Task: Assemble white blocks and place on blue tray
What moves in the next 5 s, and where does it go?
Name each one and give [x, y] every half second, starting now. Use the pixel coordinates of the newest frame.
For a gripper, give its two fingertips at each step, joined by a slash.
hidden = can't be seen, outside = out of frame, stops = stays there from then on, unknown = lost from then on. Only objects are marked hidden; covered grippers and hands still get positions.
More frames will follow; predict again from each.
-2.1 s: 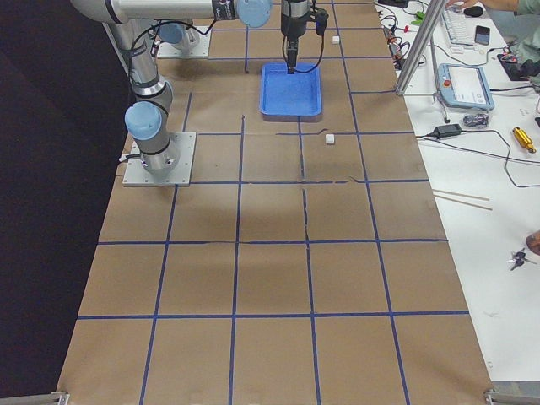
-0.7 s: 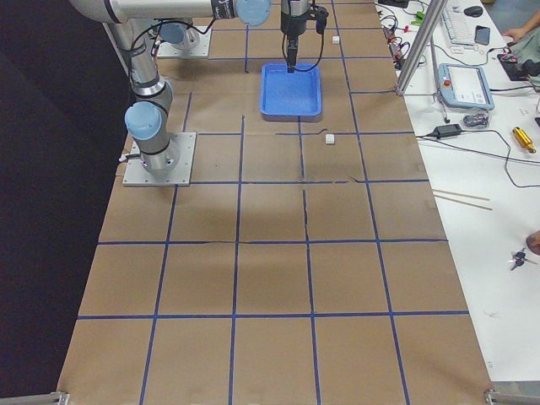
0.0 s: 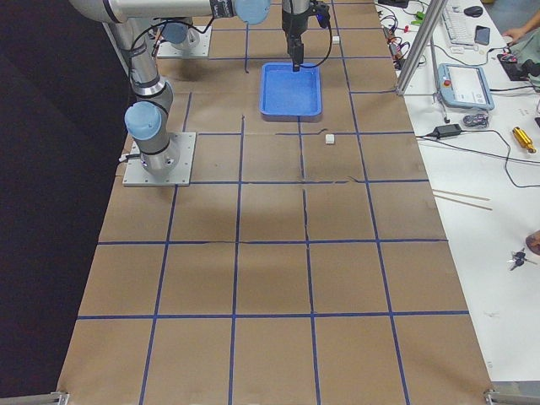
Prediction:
small white block: [336, 40] [336, 40] [336, 40] [336, 40] [334, 37] [333, 34] [331, 30] [317, 43] [299, 60] [292, 71] [290, 78]
robot's left gripper: outside/[304, 7] [329, 10]/[312, 15] [339, 21]/[322, 23] [341, 33]/[325, 34] [340, 41]/[324, 41] [336, 40]/[329, 40] [334, 33]/[327, 33] [322, 42]/[315, 42] [302, 60]/[294, 59] [291, 82]/[284, 81] [289, 88]/[282, 88]
robot's right gripper: [291, 55]/[296, 72] [294, 55]/[308, 69] [293, 62]/[315, 72] [299, 74]/[326, 78] [310, 97]/[337, 96] [315, 112]/[339, 112] [320, 121]/[342, 121] [323, 129]/[345, 127] [321, 137]/[342, 135] [316, 139]/[336, 138] [316, 140]/[335, 139]

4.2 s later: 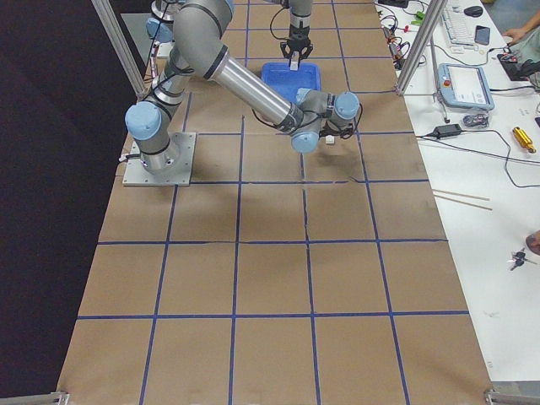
small white block: [330, 139] [330, 139] [330, 139] [330, 139] [331, 129] [333, 118] [323, 108] [309, 98] [296, 89] [292, 91] [289, 94]
small white block: [294, 66] [292, 73] [290, 80] [288, 87] hidden hidden hidden hidden hidden hidden hidden
robot's left gripper: [297, 67]/[290, 66] [290, 86]/[283, 86] [288, 88]/[281, 88] [290, 89]/[279, 88] [298, 75]/[279, 75] [297, 31]/[277, 33] [288, 1]/[270, 6] outside/[273, 1] outside outside outside
robot's right gripper: [319, 138]/[340, 136] [315, 139]/[336, 138] [317, 140]/[334, 140] [324, 141]/[332, 140] [333, 136]/[341, 135] [331, 121]/[339, 120] [314, 103]/[323, 103] [303, 89]/[311, 88] [292, 91]/[300, 91] [288, 97]/[296, 96] [285, 95]/[292, 95]

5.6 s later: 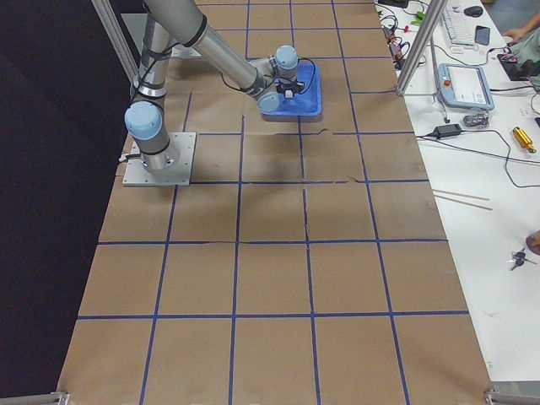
robot's right gripper: [285, 95]/[292, 95] [285, 95]/[292, 95] [284, 95]/[292, 95] [284, 95]/[291, 95] [283, 95]/[291, 95] [283, 95]/[291, 95] [278, 92]/[296, 92] [282, 89]/[301, 89] [290, 84]/[310, 86] [301, 79]/[321, 85] [306, 78]/[325, 89]

